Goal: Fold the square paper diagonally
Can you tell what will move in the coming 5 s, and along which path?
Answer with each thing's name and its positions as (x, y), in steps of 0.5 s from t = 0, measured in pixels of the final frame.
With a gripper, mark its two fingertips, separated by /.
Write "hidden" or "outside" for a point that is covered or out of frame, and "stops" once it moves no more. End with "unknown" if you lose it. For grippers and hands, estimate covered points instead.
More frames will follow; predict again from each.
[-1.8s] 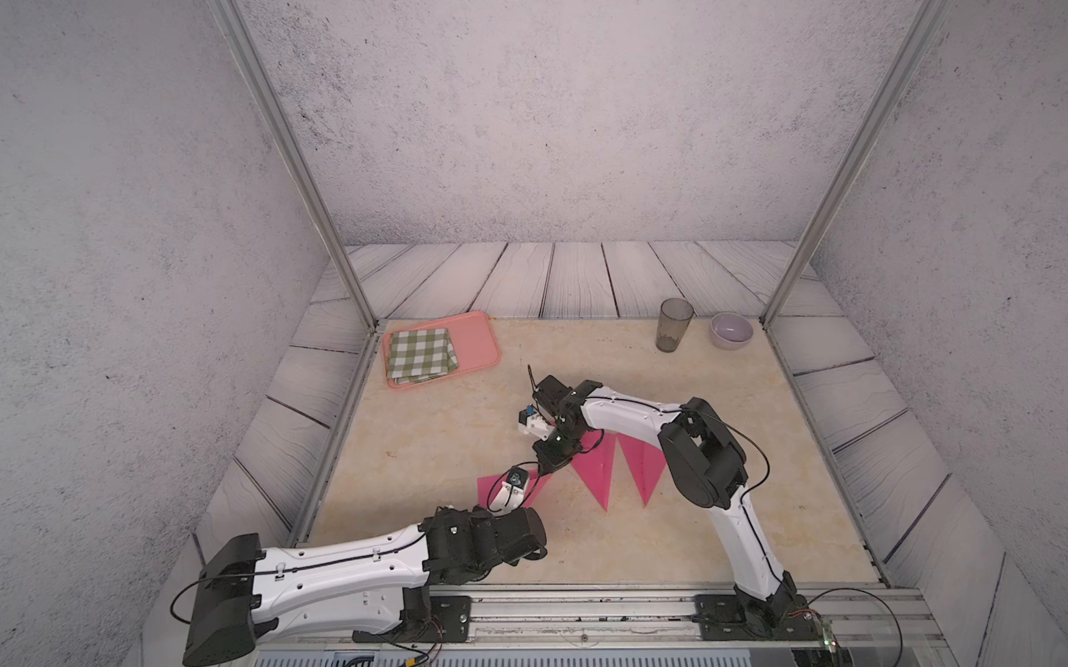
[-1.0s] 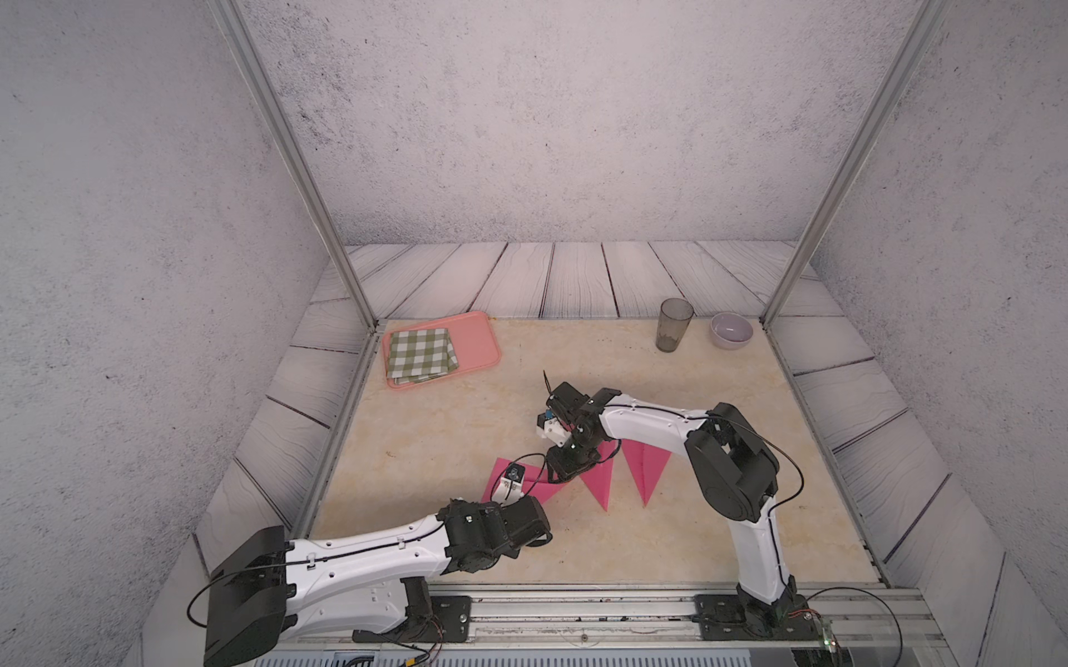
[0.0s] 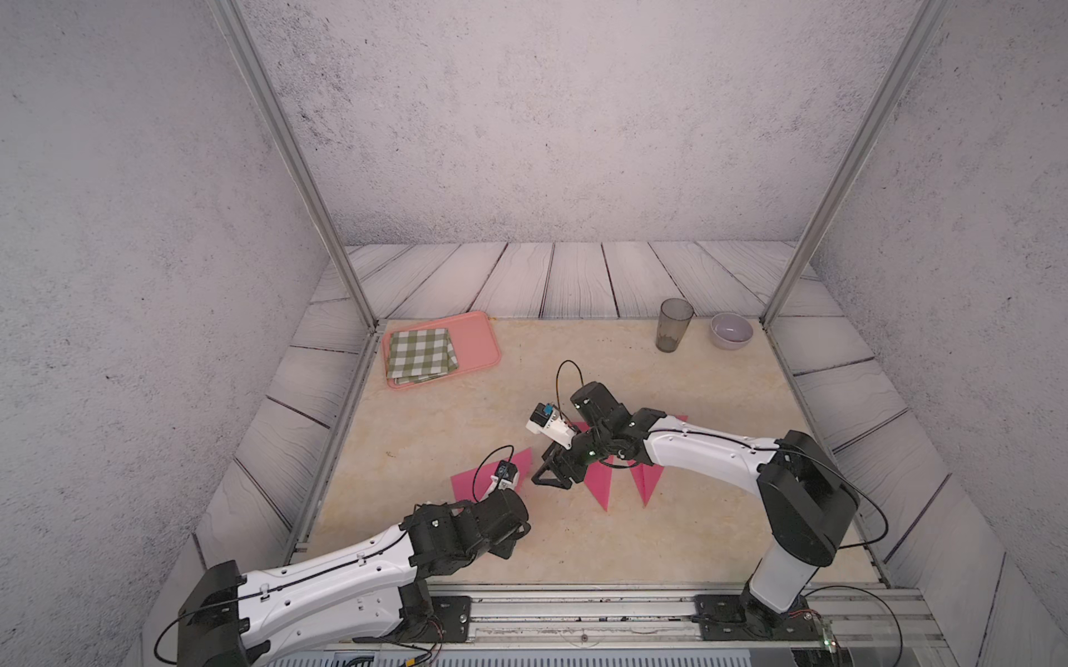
pink square paper: (494, 500) (496, 509) (497, 515) (496, 518) (496, 521) (497, 525) (499, 529) (501, 531) (506, 532) (499, 531) (492, 532)
robot's left gripper: (506, 517)/(506, 518) (520, 533)/(521, 533) (520, 532)/(521, 532) (514, 533)/(515, 533) (513, 532)/(514, 532) (512, 531)/(512, 531) (511, 528)/(512, 528) (512, 525)/(512, 525) (501, 522)/(523, 531) (493, 514)/(521, 523) (471, 504)/(503, 503)
robot's right gripper: (533, 480)/(543, 459) (545, 497)/(551, 472) (538, 501)/(539, 473) (530, 503)/(529, 476) (522, 501)/(521, 475) (523, 504)/(523, 483) (528, 502)/(529, 489) (531, 498)/(531, 492) (529, 486)/(530, 483) (533, 480)/(535, 476) (550, 495)/(567, 486)

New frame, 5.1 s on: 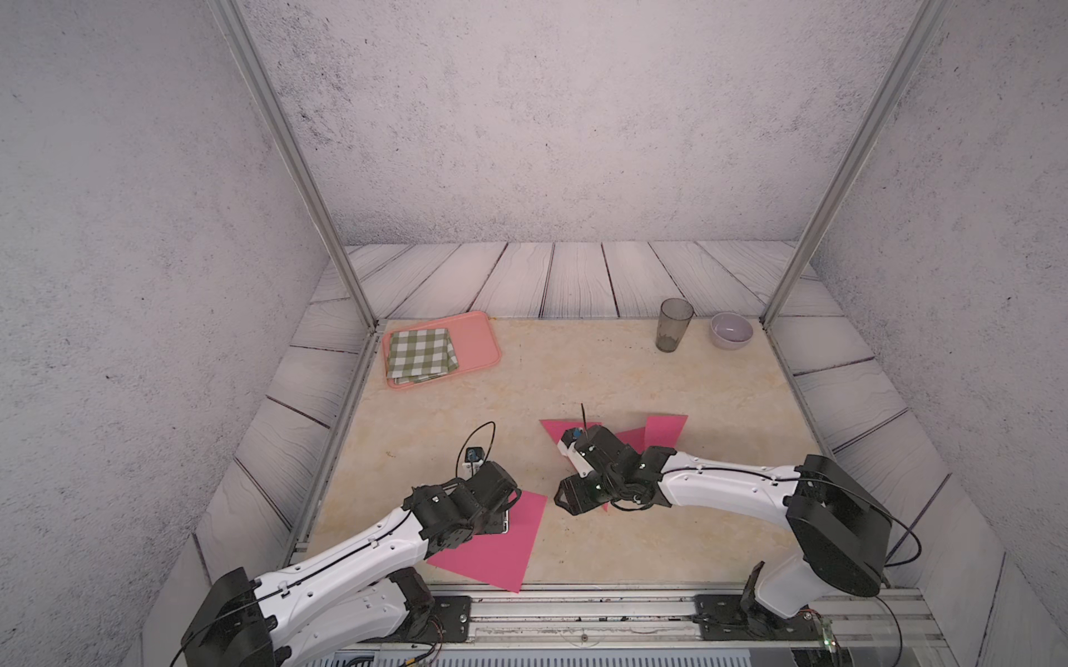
pink square paper: (491, 532) (499, 525) (520, 507) (519, 507) (520, 506) (527, 499) stops
robot's left gripper: (471, 510)/(502, 509) (494, 509)/(524, 510) (504, 479)/(537, 481) (453, 512)/(487, 507) (463, 523)/(494, 517) (471, 513)/(501, 507) (471, 513)/(501, 507) (473, 511)/(502, 505) (473, 510)/(503, 504) (478, 504)/(508, 499) (480, 502)/(509, 498)
robot's right gripper: (556, 500)/(574, 493) (565, 499)/(588, 494) (571, 485)/(594, 482) (562, 489)/(585, 485) (555, 496)/(576, 493) (552, 491)/(574, 488) (565, 488)/(591, 485) (549, 482)/(572, 480) (533, 492)/(552, 490) (531, 496)/(550, 496) (540, 496)/(560, 494)

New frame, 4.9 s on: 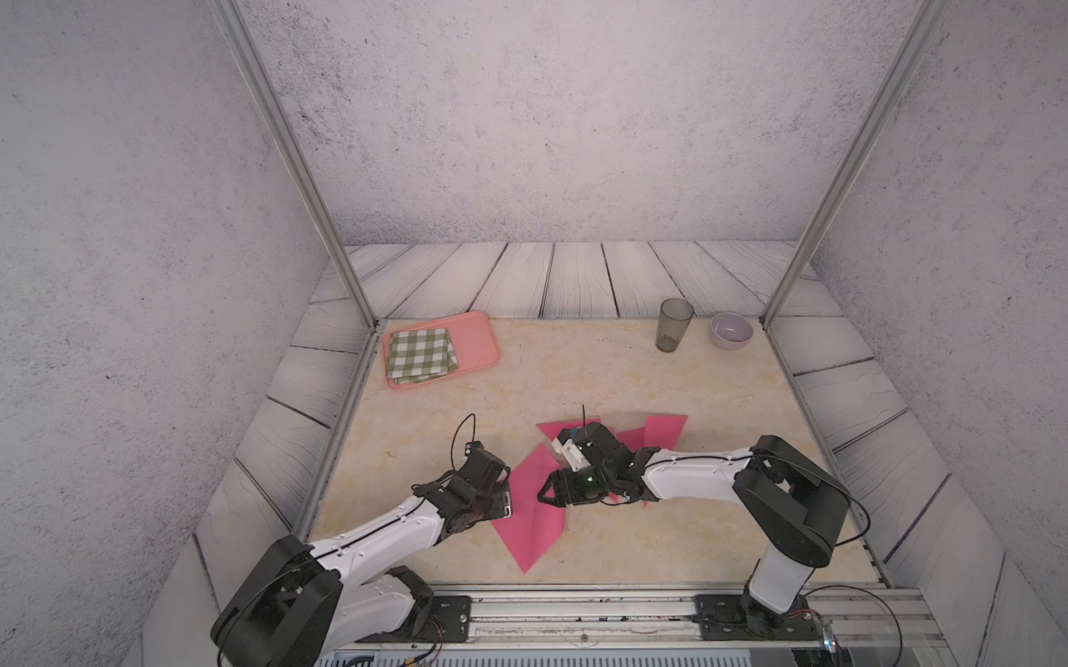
robot's left gripper: (480, 502)/(509, 498) (480, 501)/(510, 497) (487, 496)/(515, 492) (493, 492)/(520, 489) (494, 494)/(521, 492) (487, 476)/(517, 475) (500, 513)/(528, 522) (533, 517)/(564, 534) (546, 514)/(577, 533) (547, 507)/(572, 521) (556, 510)/(562, 513)
robot's right gripper: (538, 498)/(558, 496) (541, 488)/(559, 485) (532, 492)/(551, 489) (532, 485)/(551, 483) (548, 487)/(560, 485) (563, 489)/(564, 489) stops

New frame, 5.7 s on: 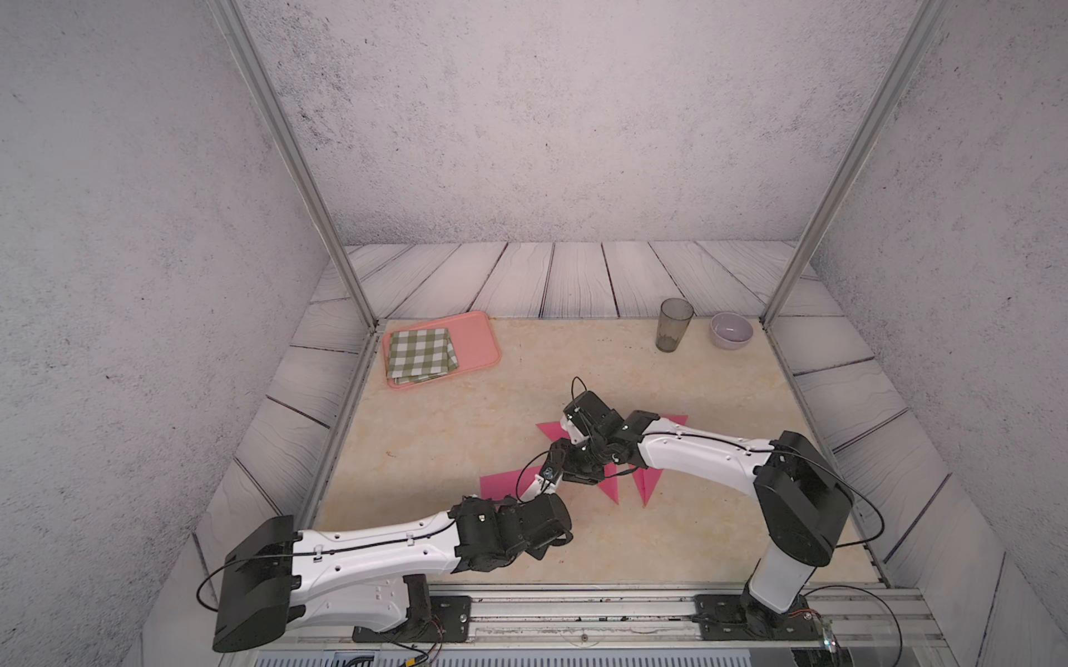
robot's left gripper: (540, 514)/(540, 514) (528, 514)/(528, 514) (531, 522)/(531, 522) (533, 528)/(533, 528) (532, 528)/(533, 529) (523, 525)/(523, 525) (505, 503)/(505, 503) (510, 498)/(511, 498) (515, 496)/(515, 496) (512, 500)/(512, 501) (508, 505)/(509, 505)
robot's right gripper: (541, 472)/(562, 477) (519, 431)/(530, 430) (528, 468)/(538, 465) (499, 489)/(506, 482) (502, 497)/(507, 490) (513, 484)/(516, 480) (521, 482)/(525, 479) (524, 482)/(531, 478) (526, 479)/(541, 470) (531, 453)/(548, 442) (541, 485)/(553, 469)

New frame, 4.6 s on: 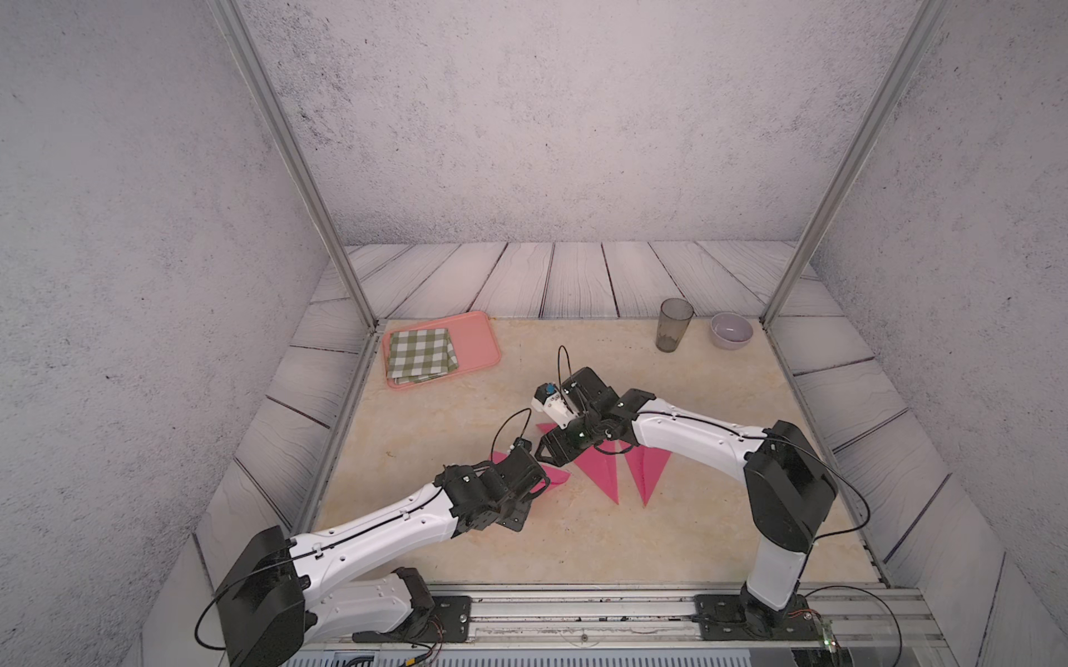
pink square paper: (519, 484) (511, 485) (505, 487) (504, 489) (504, 489) (506, 483) (516, 476) (530, 482) (536, 498) (539, 509) (547, 503)
robot's left gripper: (512, 501)/(512, 501) (509, 504)/(509, 504) (511, 504)/(511, 504) (513, 504)/(513, 504) (513, 502)/(513, 502) (511, 502)/(512, 502) (490, 487)/(529, 498) (455, 469)/(494, 470) (440, 478)/(474, 474) (465, 481)/(495, 479) (475, 492)/(496, 491)
robot's right gripper: (536, 457)/(553, 444) (536, 486)/(547, 469) (523, 490)/(531, 472) (521, 496)/(526, 477) (522, 493)/(525, 484) (524, 491)/(525, 488) (527, 488)/(529, 486) (529, 489)/(530, 487) (533, 526)/(533, 525) (539, 529)/(540, 528) (548, 523)/(549, 522)

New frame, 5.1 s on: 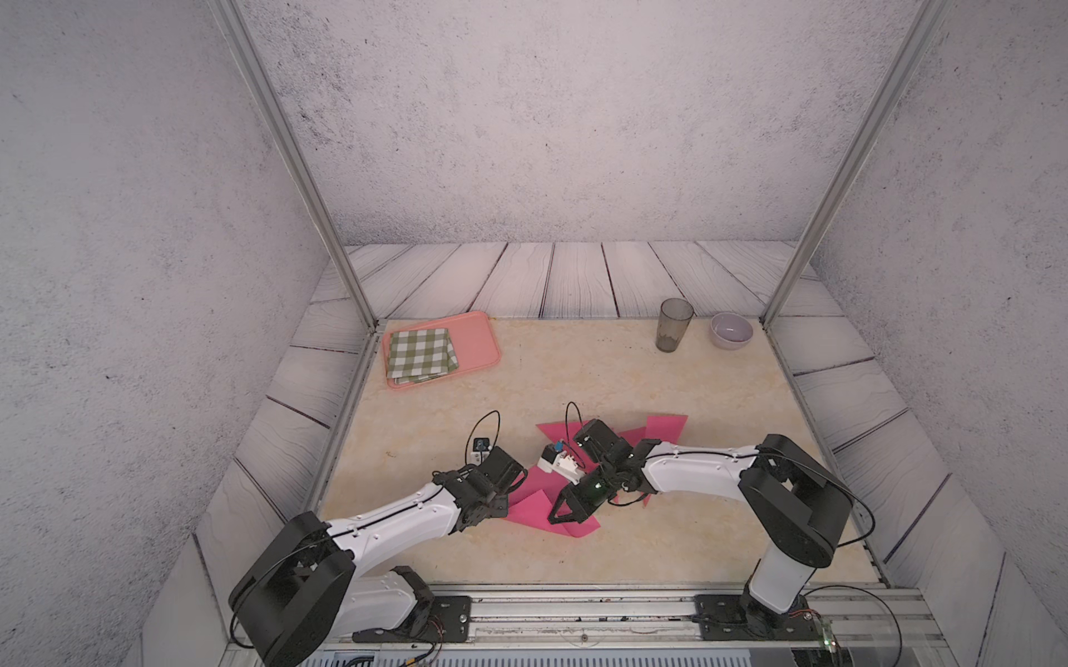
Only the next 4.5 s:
pink square paper: (549, 502) (552, 493) (557, 484) (559, 484) (562, 501) (565, 512) (568, 513) (569, 514) (560, 515) (554, 514)
robot's left gripper: (476, 496)/(495, 496) (463, 490)/(492, 486) (465, 486)/(498, 484) (470, 479)/(503, 480) (501, 497)/(528, 505) (511, 493)/(542, 508) (532, 500)/(553, 513) (540, 498)/(559, 511) (541, 503)/(549, 508) (543, 505)/(544, 506)
robot's right gripper: (550, 520)/(550, 520) (554, 508)/(555, 507) (559, 484)/(560, 484) (560, 495)/(560, 495) (566, 518)/(567, 518) (570, 523)/(570, 523) stops

